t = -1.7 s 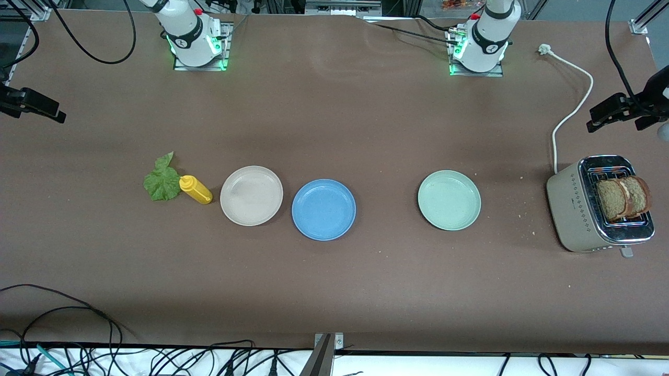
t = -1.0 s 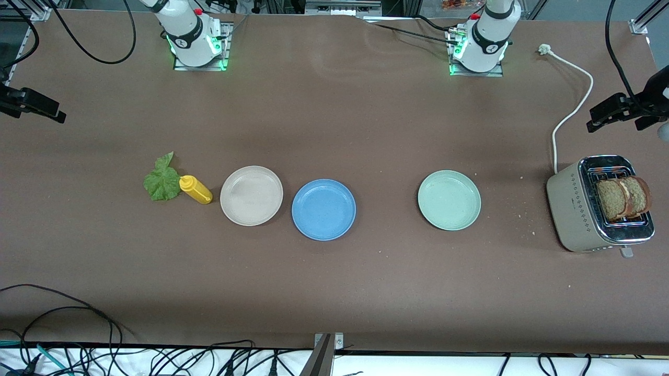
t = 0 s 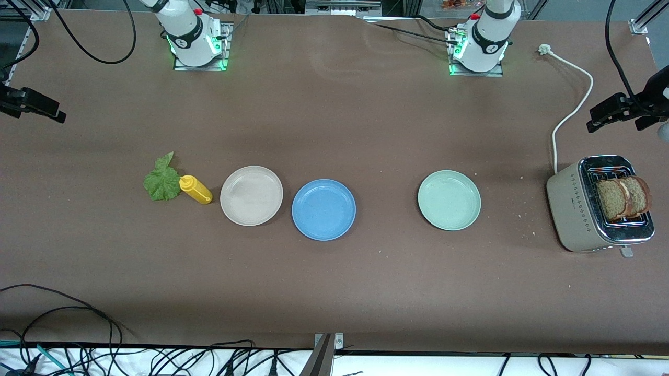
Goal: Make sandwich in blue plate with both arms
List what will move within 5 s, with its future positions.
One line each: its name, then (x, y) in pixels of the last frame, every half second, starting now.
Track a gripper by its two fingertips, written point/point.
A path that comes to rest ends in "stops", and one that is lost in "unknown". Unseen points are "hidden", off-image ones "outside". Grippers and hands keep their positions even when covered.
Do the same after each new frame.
robot's left gripper: (590, 128)/(635, 126) (590, 128)/(635, 126) (590, 128)/(635, 126) (595, 131)/(639, 128) (618, 149)/(656, 141) (605, 173)/(643, 165) (610, 185)/(646, 177) (597, 199)/(630, 193) (601, 198)/(626, 195) (618, 194)/(622, 194) (633, 191)/(637, 191)

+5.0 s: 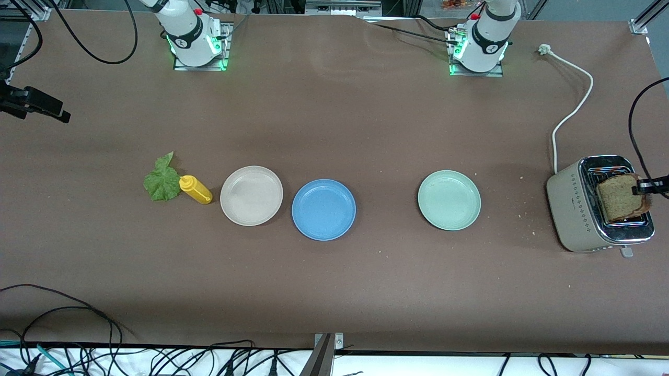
bread slice: (619, 197) (626, 193) (633, 188) (589, 197) (483, 196) (410, 201) (344, 205) (321, 200) (322, 200) (319, 204) (320, 206)
robot's left gripper: (635, 190)/(639, 190) (656, 176)/(660, 176) (652, 175)/(656, 175) (608, 185)/(611, 186) (498, 187)/(500, 188) (413, 192)/(415, 192) (354, 198)/(356, 198) (329, 191)/(332, 191) (330, 192)/(332, 192) (327, 197)/(330, 197) (330, 202)/(341, 202)

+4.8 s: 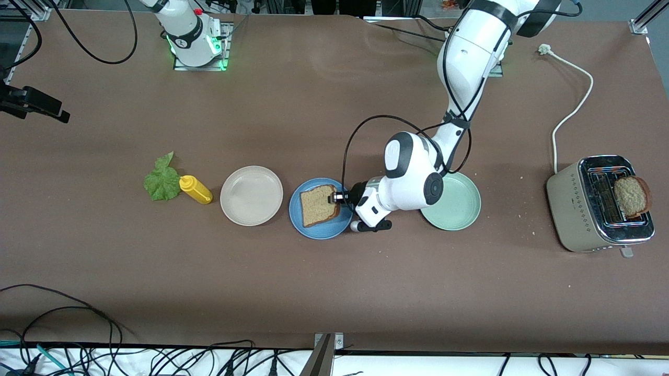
robot's left gripper: (328, 198)/(332, 199) (332, 207)/(351, 206) (396, 237)/(421, 240) (472, 222)/(503, 227) (540, 176)/(577, 182) (596, 130)/(641, 132) (598, 119)/(646, 122) stops
robot's right gripper: (27, 115)/(66, 119) (27, 115)/(66, 119) (27, 115)/(66, 118) (27, 115)/(66, 118) (27, 115)/(66, 118) (38, 115)/(76, 118) (58, 122)/(95, 124) (86, 147)/(118, 149) (117, 169)/(145, 168) (138, 179)/(163, 177) (152, 182)/(161, 181)

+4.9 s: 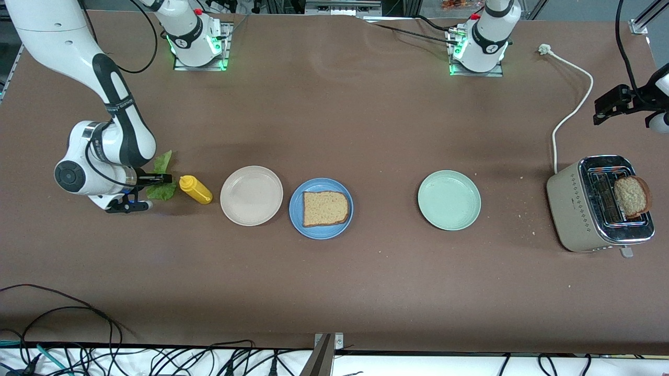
green lettuce leaf: (160, 180) (155, 180) (152, 176) (167, 166) (230, 168) (278, 191) (320, 212) (319, 212) (315, 212) stops
robot's left gripper: (597, 121)/(645, 123) (599, 121)/(647, 123) (597, 122)/(645, 124) (595, 132)/(643, 134) (597, 134)/(645, 136) (597, 134)/(645, 137) (598, 135)/(646, 137) (598, 135)/(646, 137) (598, 135)/(646, 137) (605, 135)/(652, 136) (605, 135)/(652, 136)
robot's right gripper: (151, 181)/(163, 181) (149, 182)/(149, 182) (139, 179)/(140, 179) (154, 168)/(155, 168) (233, 168)/(234, 168) (299, 201)/(300, 201) (313, 211)/(315, 211) (313, 206)/(323, 205) (289, 218)/(317, 212) (231, 195)/(264, 187) (159, 162)/(193, 152)

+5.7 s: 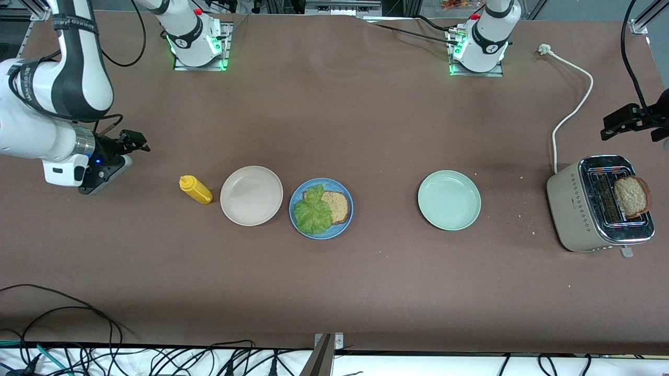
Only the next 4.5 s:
yellow mustard bottle: (195, 189) (195, 189) (195, 189) (195, 189) (195, 190) (195, 193) (195, 196) (205, 199) (235, 200) (236, 186)
robot's right gripper: (121, 169)/(145, 149) (137, 186)/(150, 161) (159, 194)/(166, 166) (176, 199)/(181, 171) (190, 201)/(194, 173) (199, 198)/(201, 180) (197, 195)/(197, 190) (202, 199)/(202, 196) (222, 197)/(222, 195) (250, 186)/(250, 184)

